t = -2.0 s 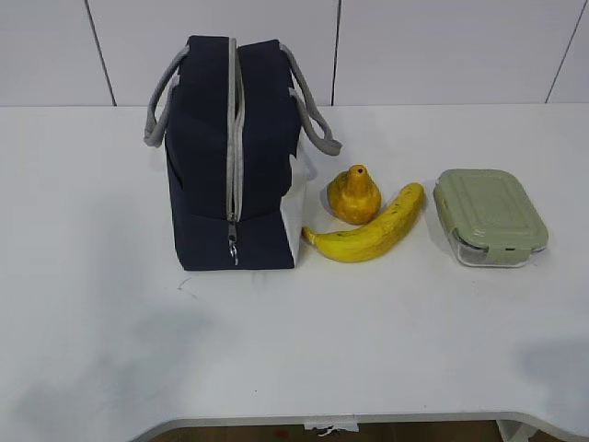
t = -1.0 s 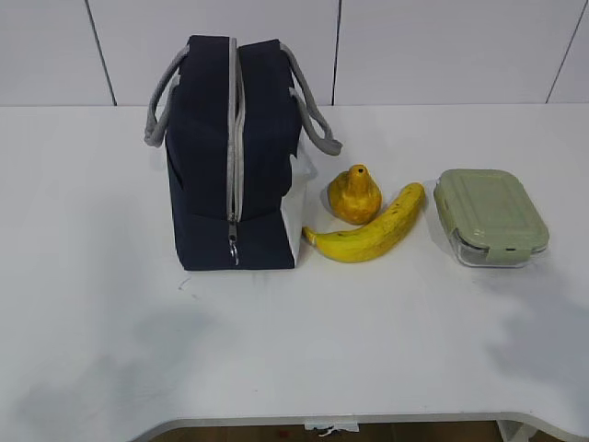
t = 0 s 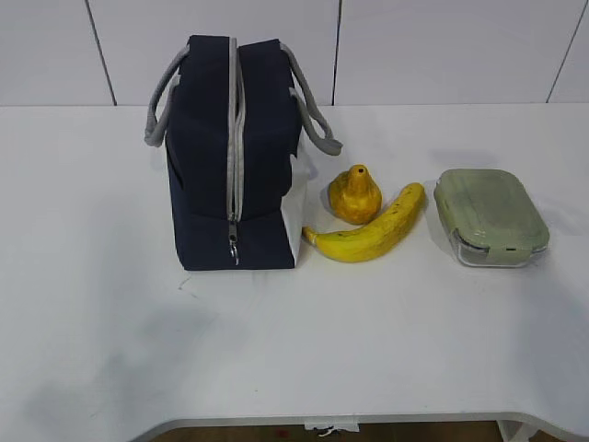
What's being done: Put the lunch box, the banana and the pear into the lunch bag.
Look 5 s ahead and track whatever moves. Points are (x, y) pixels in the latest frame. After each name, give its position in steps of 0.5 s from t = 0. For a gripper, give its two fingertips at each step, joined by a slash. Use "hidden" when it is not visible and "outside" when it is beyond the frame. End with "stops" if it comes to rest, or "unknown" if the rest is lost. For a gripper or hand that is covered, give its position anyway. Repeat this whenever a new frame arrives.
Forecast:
lunch box with green lid: (491, 217) (491, 217) (491, 217) (491, 217) (490, 217) (489, 217) (490, 214) (492, 212) (504, 178) (453, 117) (385, 59)
robot's left gripper: outside outside outside outside outside outside outside outside outside outside (35, 160)/(68, 146)
robot's right gripper: outside outside (559, 195)/(575, 216) (553, 188)/(567, 211) (518, 192)/(537, 216) (502, 199)/(520, 223) (504, 201)/(516, 219) (504, 200)/(515, 217) (524, 163)/(537, 185) (515, 82)/(525, 108) (412, 39)/(421, 68)

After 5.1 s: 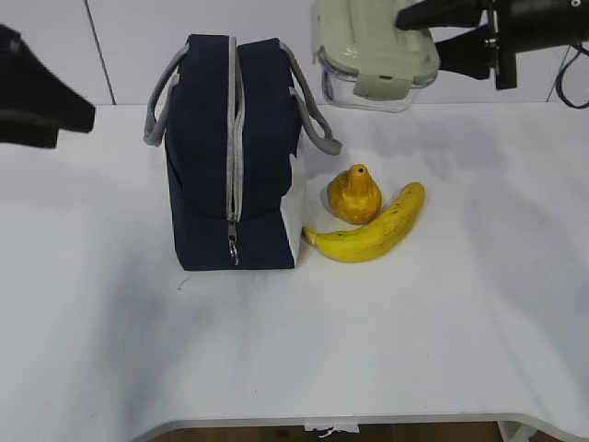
navy lunch bag: (236, 155) (236, 155) (236, 154) (237, 155) (247, 155) (225, 158) (223, 175) (223, 179) (223, 181) stops
lunch box with green lid: (375, 50) (323, 27) (292, 27) (268, 57) (290, 109) (238, 130) (236, 167) (232, 174) (224, 188) (221, 190) (218, 192)
robot's left gripper: (51, 130)/(82, 112) (163, 95)/(190, 85) (187, 114)/(200, 112) (190, 114)/(190, 114) (193, 107)/(193, 107) (203, 98)/(203, 98) (201, 140)/(201, 140) (199, 143)/(199, 143) (199, 145)/(199, 145) (199, 146)/(199, 146) (191, 154)/(191, 154)
robot's right gripper: (396, 23)/(406, 54) outside/(361, 19) outside/(333, 18) (289, 24)/(305, 52) (308, 93)/(326, 111) (237, 107)/(258, 124) (244, 155)/(264, 168) (241, 159)/(262, 173) (238, 165)/(268, 178) (257, 125)/(290, 131) (313, 131)/(355, 135)

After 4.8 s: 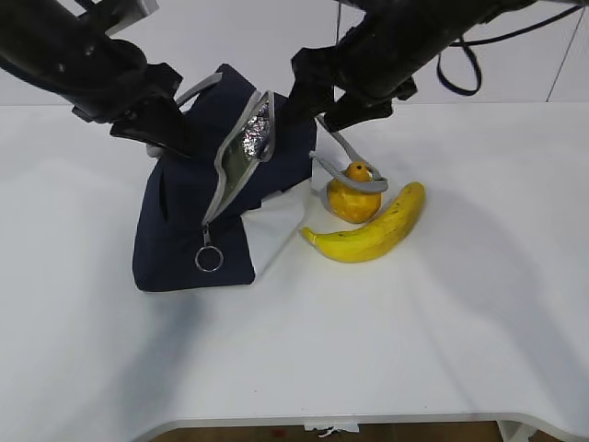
navy lunch bag: (220, 182) (219, 184) (219, 184) (219, 184) (219, 184) (219, 184) (219, 184) (219, 184) (219, 185) (219, 184) (225, 168)
yellow banana: (372, 232) (372, 232) (372, 232) (372, 232) (372, 232) (372, 234) (375, 236) (402, 240) (421, 215) (433, 136) (363, 61)
robot's left gripper: (196, 150)/(196, 150) (188, 157)/(188, 157) (187, 157)/(188, 157) (187, 157)/(187, 157) (185, 158)/(185, 158) (182, 160)/(182, 160) (181, 160)/(181, 160) (181, 160)/(181, 160) (181, 161)/(181, 161) (180, 166)/(180, 166) (197, 106)/(197, 106)
robot's right gripper: (286, 122)/(324, 126) (362, 155)/(409, 159) (382, 175)/(429, 189) (386, 205)/(430, 220) (384, 201)/(423, 220) (382, 224)/(420, 242) (384, 222)/(408, 234) (411, 229)/(435, 233) (416, 200)/(439, 195) (424, 110)/(450, 106) (356, 28)/(380, 31)

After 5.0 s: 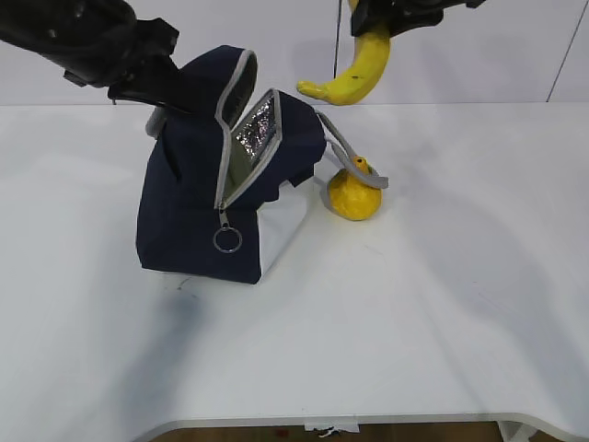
navy lunch bag: (225, 168) (226, 167) (227, 166) (225, 167) (221, 170) (216, 172) stops
lunch box with green lid: (224, 189) (224, 189) (224, 189) (222, 189) (219, 190) (212, 191) stops
yellow banana: (363, 61) (282, 92) (261, 133) (251, 152) hidden hidden hidden hidden hidden hidden hidden
robot's left gripper: (197, 106)/(197, 106) (198, 102)/(198, 102) (200, 100)/(200, 100) (201, 96)/(201, 96) (184, 109)/(184, 109) (156, 111)/(156, 111) stops
robot's right gripper: (356, 28)/(380, 31) (280, 72)/(300, 79) (255, 117)/(274, 124) (247, 120)/(284, 132) (341, 107)/(382, 100) (402, 142)/(441, 132) (373, 171)/(411, 169) (354, 182)/(391, 181) (344, 162)/(379, 161) (345, 185)/(380, 184) (361, 184)/(378, 182)

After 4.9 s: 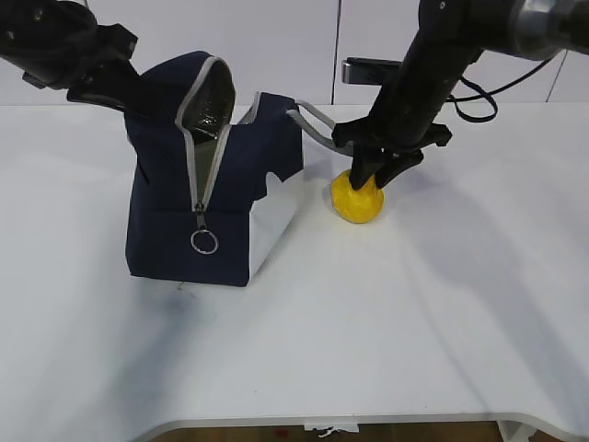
navy lunch bag: (214, 173) (214, 173) (214, 173) (214, 172) (215, 169) (216, 168) (216, 168) (238, 154) (295, 142) (335, 156) (336, 164)
yellow pear: (358, 194) (376, 185) (326, 115) (273, 65) (227, 110) (215, 160) (215, 161) (242, 145) (307, 140) (346, 162) hidden
robot's left gripper: (155, 109)/(155, 109) (154, 109)/(154, 109) (154, 109)/(154, 109) (155, 111)/(155, 111) (168, 100)/(168, 100) (168, 98)/(169, 98) (168, 98)/(169, 98) (171, 97)/(171, 97) (238, 71)/(238, 71) (300, 87)/(300, 87) (312, 109)/(316, 104)
robot's right gripper: (357, 184)/(376, 183) (377, 173)/(393, 170) (414, 134)/(433, 131) (277, 46)/(293, 56) (229, 84)/(250, 96) (284, 73)/(317, 84) (286, 116)/(317, 128) (305, 104)/(306, 104) (365, 51)/(366, 51) (405, 75)/(406, 75) (351, 84)/(370, 86)

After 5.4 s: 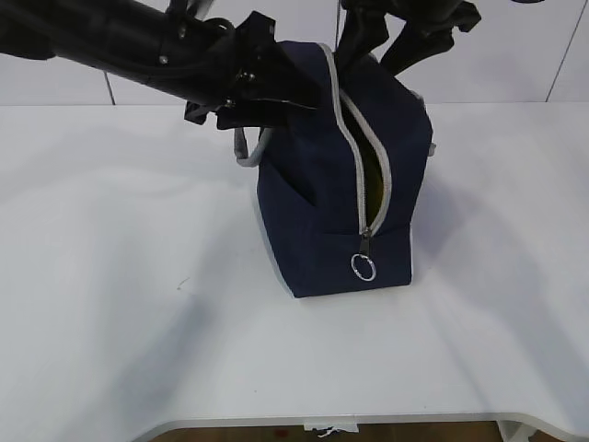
robot's left gripper: (300, 117)/(323, 97) (285, 124)/(308, 106) (228, 160)/(252, 145) (88, 161)/(121, 163) outside/(26, 157) stops
robot's right gripper: (341, 67)/(382, 71) (359, 35)/(402, 37) (429, 37)/(480, 36) (452, 94)/(501, 87) (429, 125)/(476, 120) (373, 156)/(418, 133) (362, 267)/(403, 239) (395, 297)/(432, 272) (351, 339)/(383, 312) (349, 317)/(382, 296) (349, 311)/(375, 295)

